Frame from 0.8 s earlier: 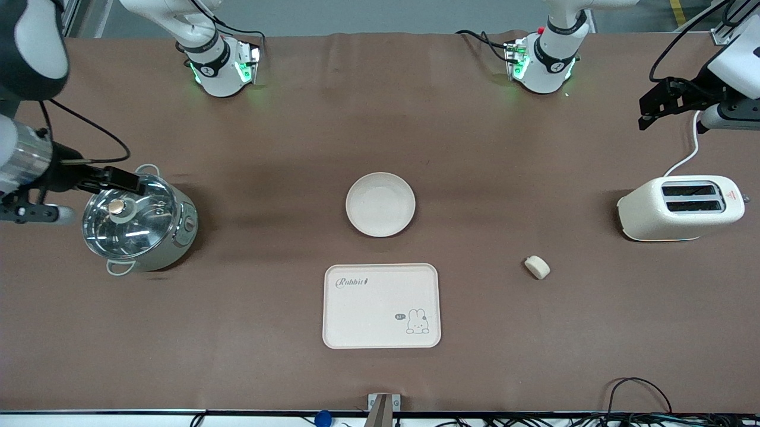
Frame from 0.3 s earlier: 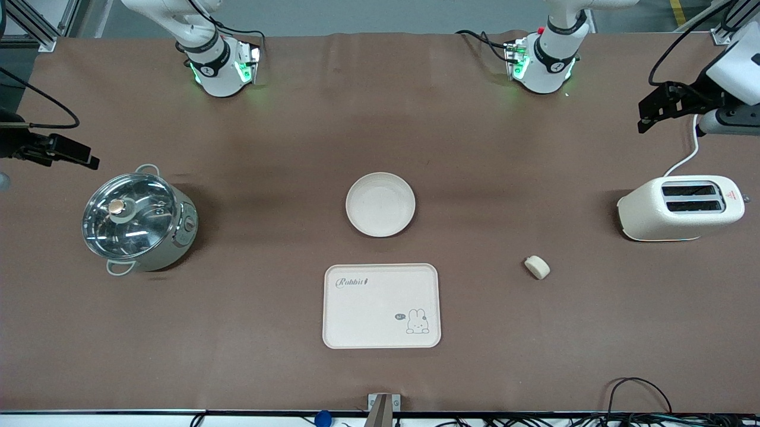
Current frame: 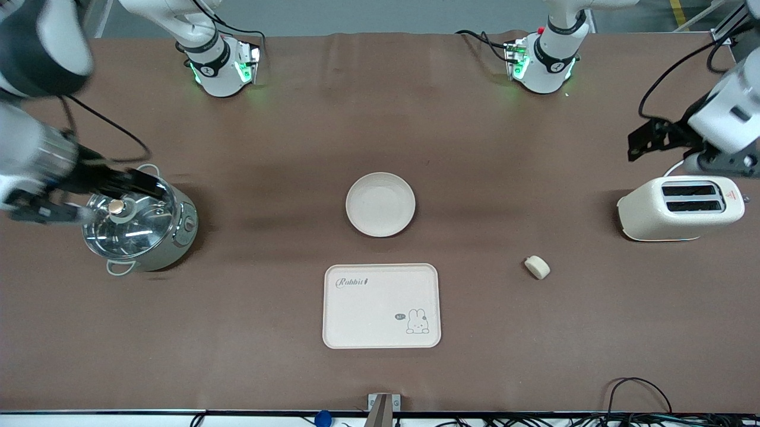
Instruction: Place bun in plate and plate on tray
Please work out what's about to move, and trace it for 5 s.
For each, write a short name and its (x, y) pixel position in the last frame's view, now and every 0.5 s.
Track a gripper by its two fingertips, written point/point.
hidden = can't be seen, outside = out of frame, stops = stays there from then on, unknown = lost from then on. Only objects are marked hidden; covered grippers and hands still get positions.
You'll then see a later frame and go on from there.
small white bun: (537, 267) (537, 267) (537, 267) (537, 267) (537, 267) hidden hidden hidden hidden hidden (387, 211)
robot's left gripper: (631, 159)/(681, 161) (594, 214)/(638, 213) (557, 245)/(593, 239) (528, 264)/(557, 251) (528, 270)/(552, 258) (525, 273)/(532, 267) (457, 253)/(464, 246) (404, 223)/(410, 215) (385, 213)/(393, 203) (390, 229)/(410, 206) (472, 228)/(506, 208)
robot's right gripper: (131, 199)/(169, 199) (273, 232)/(305, 234) (330, 215)/(359, 213) (329, 210)/(358, 208) (329, 211)/(358, 209) (329, 211)/(358, 209) (330, 213)/(359, 211) (328, 213)/(357, 210) (325, 213)/(354, 211) (327, 212)/(356, 210) (341, 209)/(354, 208)

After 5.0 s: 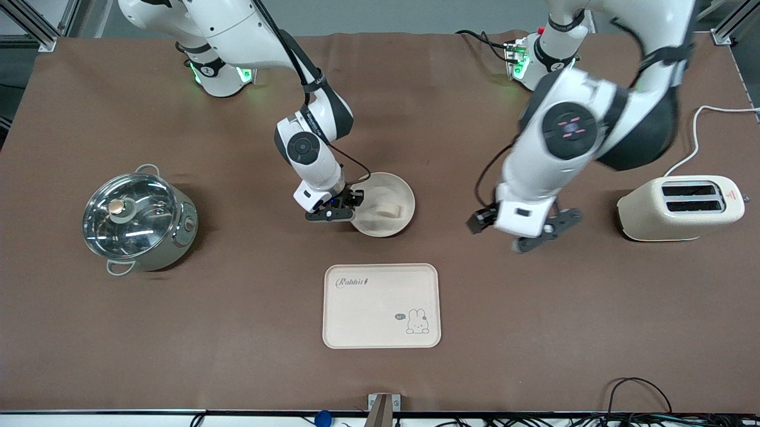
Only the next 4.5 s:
small white bun: (387, 211) (386, 240) (384, 270) (382, 299) (388, 304) (382, 311) stops
round cream plate: (380, 204) (379, 233) (378, 261) (377, 289) (383, 295) (377, 303) stops
robot's left gripper: (479, 227)/(514, 208) (572, 213)/(616, 200) (634, 178)/(686, 171) (657, 148)/(713, 145) (658, 136)/(713, 135) (654, 136)/(709, 136) (653, 140)/(708, 139) (653, 140)/(708, 140) (652, 141)/(707, 141) (634, 140)/(686, 143)
robot's right gripper: (342, 209)/(353, 208) (359, 202)/(360, 202) (370, 226)/(371, 226) (344, 279)/(345, 280) (352, 284)/(353, 284) (345, 292)/(346, 292) (341, 293)/(349, 296) (321, 289)/(347, 299) (189, 253)/(219, 258) (26, 168)/(75, 172)

